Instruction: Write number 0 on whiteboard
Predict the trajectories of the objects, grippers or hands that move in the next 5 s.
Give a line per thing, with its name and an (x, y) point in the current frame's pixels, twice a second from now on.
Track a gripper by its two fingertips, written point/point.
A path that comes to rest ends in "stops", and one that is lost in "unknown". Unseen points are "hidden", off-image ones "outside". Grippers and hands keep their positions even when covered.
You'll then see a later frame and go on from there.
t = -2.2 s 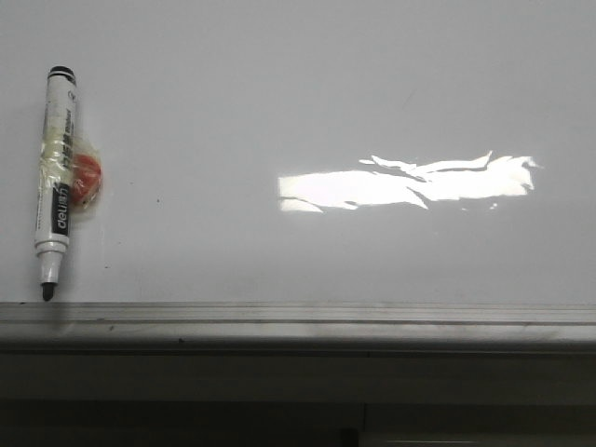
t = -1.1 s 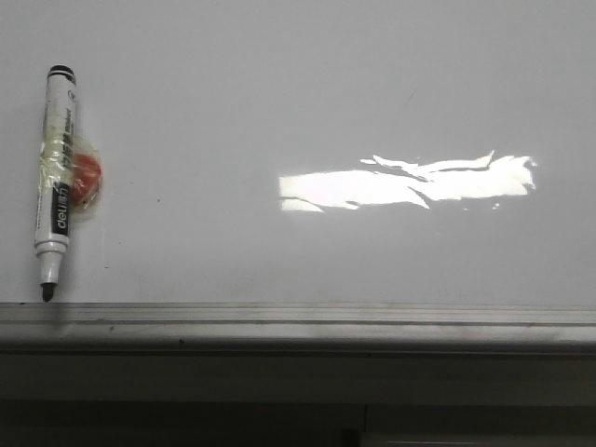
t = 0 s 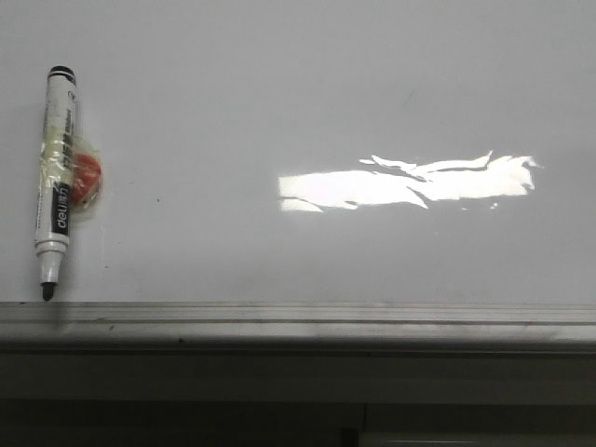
white marker with taped red magnet: (57, 181) (57, 181) (57, 181) (57, 181) (57, 181) (57, 181) (57, 181) (58, 180) (82, 166) (193, 109) (356, 90)
left gripper: outside outside outside outside outside outside outside (31, 215)/(47, 219) (119, 214)/(95, 214) (188, 192)/(168, 177) (286, 189)/(270, 141)

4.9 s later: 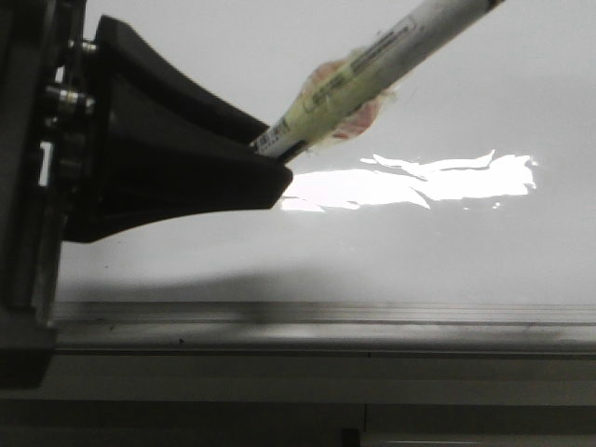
white marker with taped red magnet: (350, 89) (384, 91) (382, 93) (382, 94) (375, 92) (361, 82) (449, 89) (451, 102) (386, 111) (380, 108) (379, 102)
left gripper: (283, 188)/(265, 142) (302, 194)/(290, 141) (306, 191)/(294, 136) (276, 176)/(256, 108) (149, 84)/(102, 0) outside outside outside outside outside outside
right gripper: outside (481, 119)/(508, 70) (401, 89)/(415, 59) (402, 87)/(410, 63) (397, 83)/(405, 61) (388, 70)/(395, 52) (501, 74)/(507, 51) (494, 89)/(500, 70) (400, 105)/(409, 91) (394, 104)/(402, 91) (390, 98)/(399, 88)

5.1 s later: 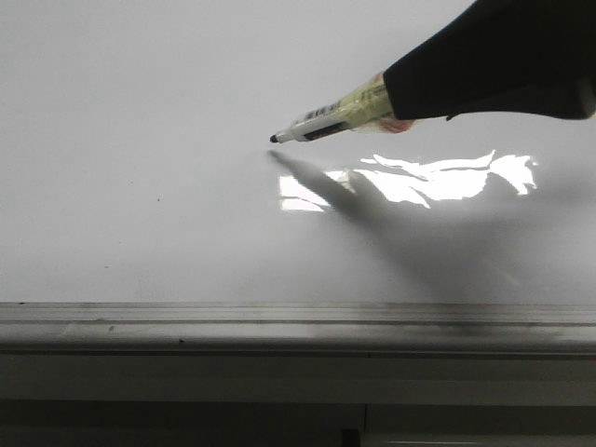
white marker with taped red magnet: (379, 101) (412, 118) (446, 135) (479, 152) (450, 169) (417, 183) (365, 163) (320, 100) (299, 92) (272, 81) (206, 54)
left gripper: outside outside outside outside outside outside (99, 98)/(84, 18) (161, 166)/(169, 82) (168, 187)/(172, 84) (173, 172)/(166, 89) (146, 135)/(124, 86)
right gripper: (389, 96)/(399, 88) (426, 122)/(435, 110) (462, 147)/(471, 133) (499, 173)/(507, 156) (479, 193)/(490, 170) (454, 206)/(465, 178) (400, 168)/(410, 141) (341, 97)/(356, 72) (313, 86)/(331, 64) (287, 77)/(306, 56) (297, 67)/(347, 31)

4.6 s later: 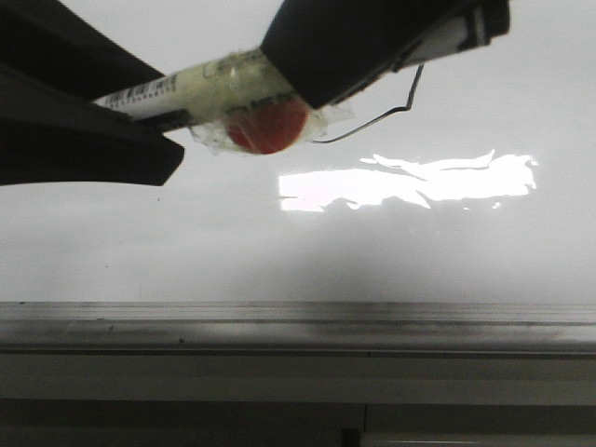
white marker with taped red magnet: (272, 81) (186, 47) (135, 92) (103, 109) stops
left gripper: (174, 165)/(164, 91) (138, 127)/(112, 84) (131, 156)/(105, 147) (127, 163)/(101, 173) (128, 160)/(103, 174) (138, 162)/(112, 175) (174, 145)/(109, 177) outside outside outside outside
right gripper: (288, 77)/(306, 56) (300, 63)/(358, 23) outside (417, 5)/(433, 0) (417, 5)/(433, 0) (417, 5)/(433, 0) (417, 5)/(433, 0) outside outside outside outside

